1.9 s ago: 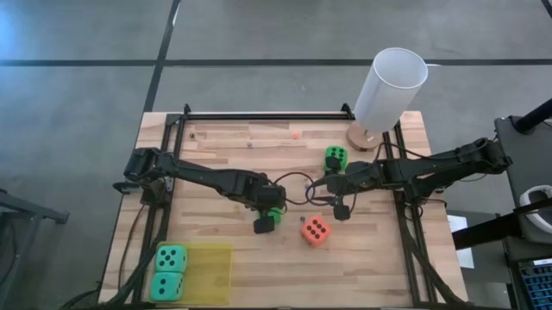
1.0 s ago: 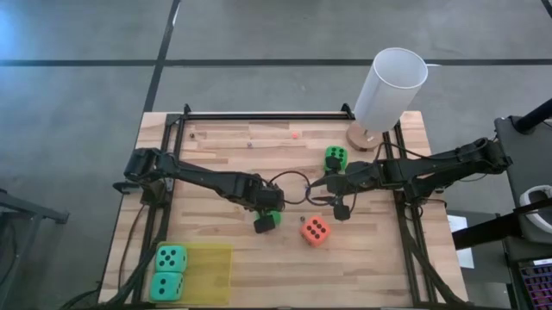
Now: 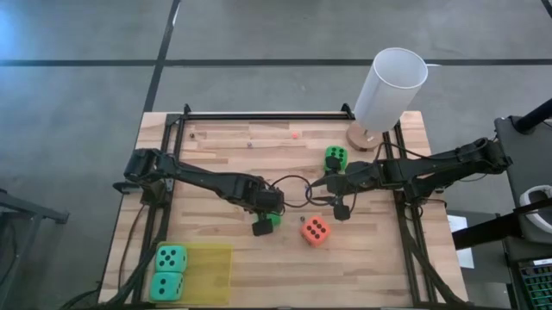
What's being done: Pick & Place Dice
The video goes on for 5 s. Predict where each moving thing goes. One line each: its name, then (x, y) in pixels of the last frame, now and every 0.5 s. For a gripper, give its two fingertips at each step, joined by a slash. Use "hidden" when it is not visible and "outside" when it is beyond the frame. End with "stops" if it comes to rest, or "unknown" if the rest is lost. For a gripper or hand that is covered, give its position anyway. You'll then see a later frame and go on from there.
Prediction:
large green die: (269, 212) (269, 212) (269, 212) (269, 211) (269, 211) (269, 209) (262, 208) (249, 220) (231, 242) (214, 261) (204, 270)
robot's left gripper: (265, 199)/(269, 222) (266, 200)/(269, 222) (265, 199)/(268, 221) (265, 199)/(269, 221) (265, 198)/(268, 220) (266, 197)/(269, 218) (263, 195)/(266, 216) (245, 202)/(248, 225) (226, 228)/(227, 252) (209, 248)/(210, 274) (198, 266)/(197, 292)

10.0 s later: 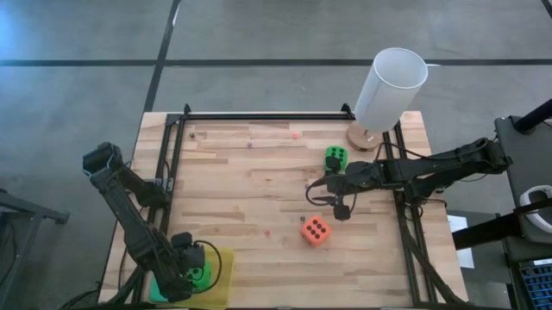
large green die: (197, 276) (197, 275) (197, 270) (197, 265) (198, 260) stops
robot's left gripper: (195, 260)/(195, 286) (195, 259)/(194, 285) (195, 264)/(194, 288) (194, 256)/(194, 282) (196, 245)/(196, 271) (197, 242)/(198, 269) (207, 254)/(209, 281) (228, 245)/(228, 273) (242, 217)/(248, 243) stops
robot's right gripper: (312, 198)/(311, 188) (312, 199)/(311, 188) (312, 199)/(311, 188) (312, 199)/(311, 188) (312, 199)/(311, 188) (312, 198)/(311, 188) (312, 199)/(311, 188) (312, 198)/(311, 188) (312, 198)/(311, 187) (319, 203)/(318, 193) (337, 219)/(334, 210)

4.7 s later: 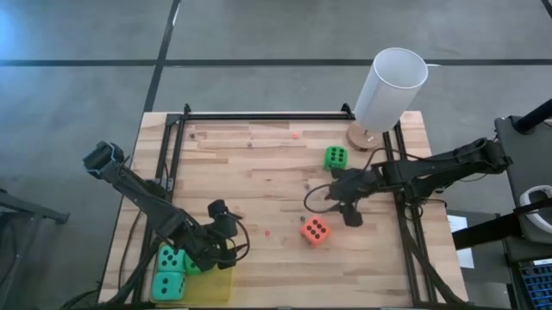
large orange die: (316, 231) (316, 231) (314, 231) (308, 233) (300, 236) (301, 235) (300, 234) (290, 220) (277, 205) (272, 201) (272, 201)
robot's right gripper: (328, 212)/(326, 202) (339, 220)/(336, 211) (334, 226)/(332, 217) (317, 228)/(315, 219) (318, 228)/(315, 218) (332, 251)/(326, 242) (322, 259)/(316, 251) (304, 238)/(300, 229) (290, 219)/(287, 209) (286, 211)/(285, 201) (286, 206)/(286, 196)

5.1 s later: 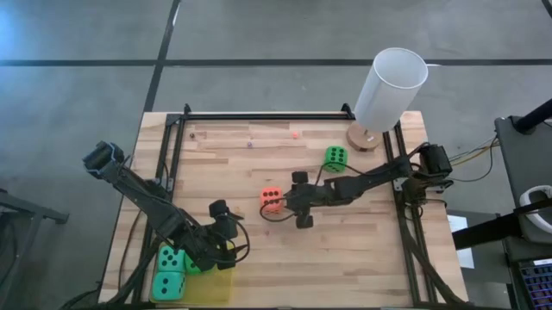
large orange die: (272, 201) (264, 198) (257, 196) stops
robot's left gripper: (244, 219)/(249, 244) (244, 219)/(249, 244) (244, 219)/(249, 244) (244, 219)/(249, 244) (244, 219)/(249, 244) (244, 219)/(249, 244) (247, 212)/(253, 237) (251, 203)/(261, 224) (252, 203)/(265, 222) (257, 202)/(270, 220) (246, 192)/(262, 207)
robot's right gripper: (285, 206)/(284, 197) (273, 204)/(273, 194) (269, 198)/(270, 188) (269, 204)/(268, 194) (272, 205)/(271, 195) (293, 204)/(291, 193) (310, 206)/(307, 195) stops

